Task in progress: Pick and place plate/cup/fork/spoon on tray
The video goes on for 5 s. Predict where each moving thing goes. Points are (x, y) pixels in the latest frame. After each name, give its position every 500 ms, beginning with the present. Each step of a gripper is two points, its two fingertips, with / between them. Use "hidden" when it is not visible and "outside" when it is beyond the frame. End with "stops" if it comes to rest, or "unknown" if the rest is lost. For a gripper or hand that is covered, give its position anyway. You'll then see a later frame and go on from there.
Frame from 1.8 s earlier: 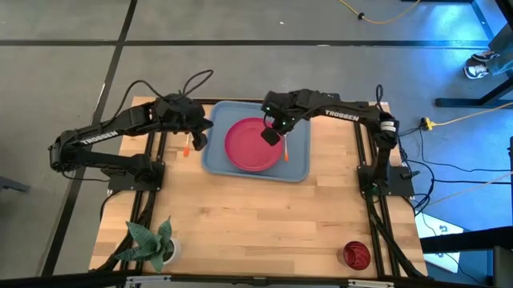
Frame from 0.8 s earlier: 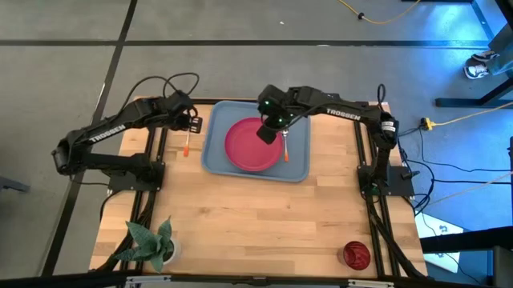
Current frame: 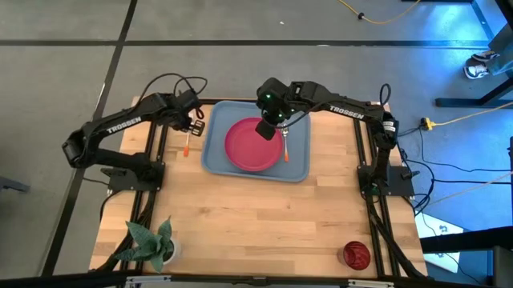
robot's left gripper: (186, 125)/(186, 125) (185, 127)/(186, 128) (185, 134)/(187, 134) (190, 131)/(191, 132) (187, 134)/(189, 134) (188, 131)/(190, 131) (189, 130)/(190, 130) (186, 134)/(188, 135) stops

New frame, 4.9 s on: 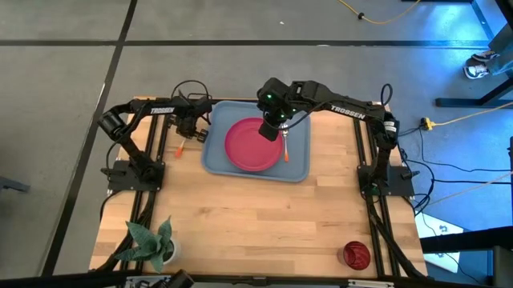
fork with orange handle: (185, 138) (184, 142) (184, 140) (192, 132) (208, 132) (221, 147) (229, 159) (232, 164) (233, 166) (233, 170) (236, 172)
robot's left gripper: (187, 137)/(187, 137) (187, 142)/(187, 142) (187, 137)/(187, 137) (198, 126)/(198, 126) (215, 126)/(215, 126) (229, 141)/(229, 141) (235, 155)/(235, 155) (236, 159)/(236, 159) (237, 161)/(237, 161) (237, 163)/(237, 163) (240, 167)/(240, 167)
robot's right gripper: (265, 122)/(265, 121) (267, 117)/(267, 116) (277, 111)/(277, 111) (278, 120)/(278, 120) (283, 127)/(283, 126) (290, 138)/(290, 138) (279, 152)/(279, 152) (266, 155)/(266, 155) (256, 156)/(256, 156) (253, 156)/(252, 152) (249, 160)/(247, 156)

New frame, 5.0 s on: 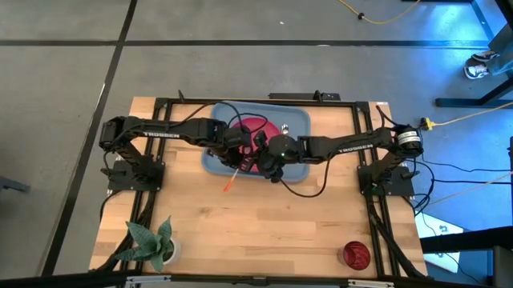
fork with orange handle: (236, 172) (240, 173) (240, 173) (239, 172) (239, 171) (240, 170) (251, 165) (264, 161) (275, 161) (283, 161) (290, 158)
robot's left gripper: (240, 167)/(240, 167) (244, 166)/(244, 166) (245, 166)/(245, 166) (244, 165)/(245, 165) (244, 162)/(246, 162) (240, 166)/(241, 167) (226, 153)/(228, 154) (214, 140)/(215, 141) (212, 134)/(214, 135) (211, 129)/(213, 130) (211, 128)/(213, 129)
robot's right gripper: (249, 160)/(247, 156) (248, 163)/(247, 159) (247, 163)/(246, 160) (246, 161)/(246, 161) (246, 160)/(246, 160) (249, 159)/(249, 159) (256, 159)/(256, 159) (277, 152)/(277, 152) (282, 151)/(282, 151) (294, 155)/(294, 155) (308, 150)/(308, 150)

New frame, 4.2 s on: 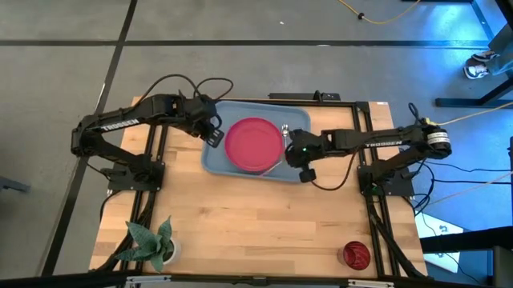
fork with orange handle: (279, 162) (286, 159) (292, 157) (299, 154) (299, 150) (299, 149) (299, 150) (300, 152) (297, 154) stops
robot's right gripper: (286, 159)/(286, 159) (303, 154)/(303, 154) (305, 152)/(305, 152) (303, 147)/(303, 147) (305, 142)/(305, 142) (305, 143)/(305, 143) (304, 143)/(304, 143) (304, 147)/(304, 147) (301, 147)/(301, 147) stops

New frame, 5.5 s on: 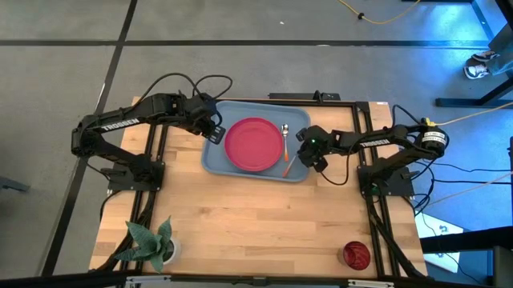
robot's right gripper: (298, 152)/(297, 151) (299, 147)/(298, 146) (306, 156)/(306, 155) (298, 160)/(298, 160) (298, 155)/(298, 155) (303, 154)/(303, 154) (302, 151)/(302, 151) (299, 146)/(299, 146) (299, 149)/(299, 149) (298, 148)/(298, 148) (298, 136)/(298, 136)

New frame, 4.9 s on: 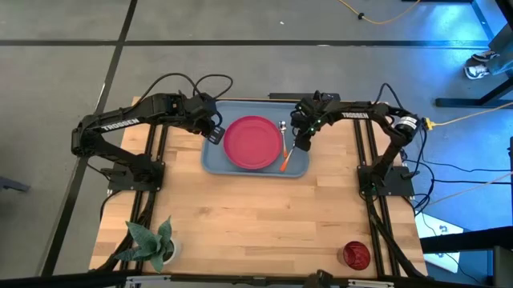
fork with orange handle: (292, 150) (293, 147) (295, 144) stops
robot's right gripper: (297, 138)/(297, 138) (299, 133)/(299, 133) (299, 126)/(299, 126) (300, 126)/(300, 126) (301, 128)/(301, 128) (298, 125)/(298, 125) (293, 124)/(293, 124) (284, 124)/(284, 124) stops

